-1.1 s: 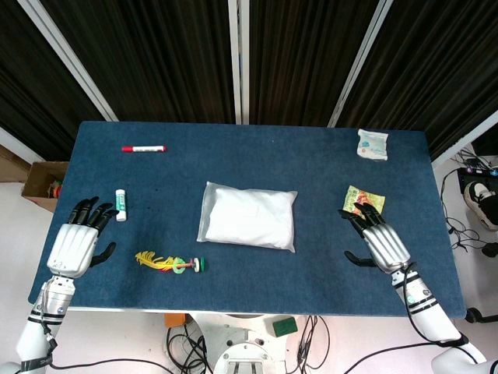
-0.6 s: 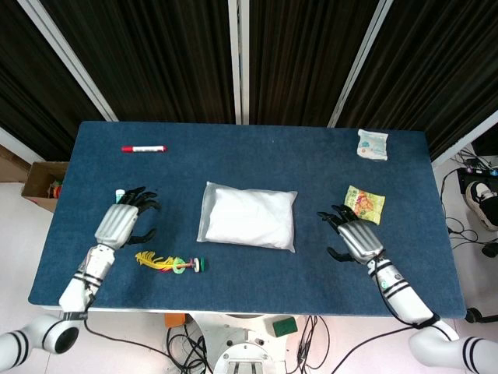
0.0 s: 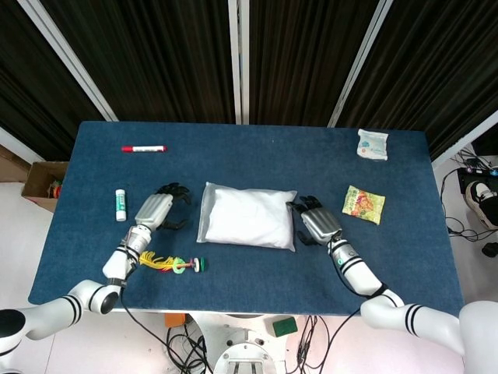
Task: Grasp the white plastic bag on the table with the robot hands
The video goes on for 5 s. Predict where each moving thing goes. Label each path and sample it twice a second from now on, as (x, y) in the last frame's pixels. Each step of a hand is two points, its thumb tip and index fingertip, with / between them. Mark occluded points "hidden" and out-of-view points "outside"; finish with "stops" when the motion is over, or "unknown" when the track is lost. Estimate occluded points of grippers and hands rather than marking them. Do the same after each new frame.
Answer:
translucent plastic bag: (248, 217) (244, 216) (244, 216) (245, 216) (245, 217) (243, 219) (242, 219) (246, 217) (254, 213) (302, 209) (315, 205)
folded white cloth: (251, 217) (245, 217) (245, 217) (246, 217) (245, 218) (244, 219) (243, 220) (237, 217) (230, 213) (200, 206) (198, 208)
left robot hand: (187, 221)/(190, 202) (196, 228)/(202, 201) (202, 226)/(211, 197) (206, 223)/(217, 195) (204, 225)/(216, 195) (201, 227)/(212, 197) (200, 228)/(211, 197) (195, 227)/(203, 197) (189, 225)/(191, 196) (160, 223)/(160, 192) (155, 224)/(157, 197)
right robot hand: (298, 232)/(287, 203) (290, 233)/(280, 202) (287, 233)/(276, 202) (286, 233)/(275, 202) (297, 225)/(286, 193) (295, 208)/(285, 184) (285, 198)/(277, 182) (290, 196)/(284, 181) (302, 194)/(296, 178) (349, 190)/(347, 173) (363, 193)/(358, 173)

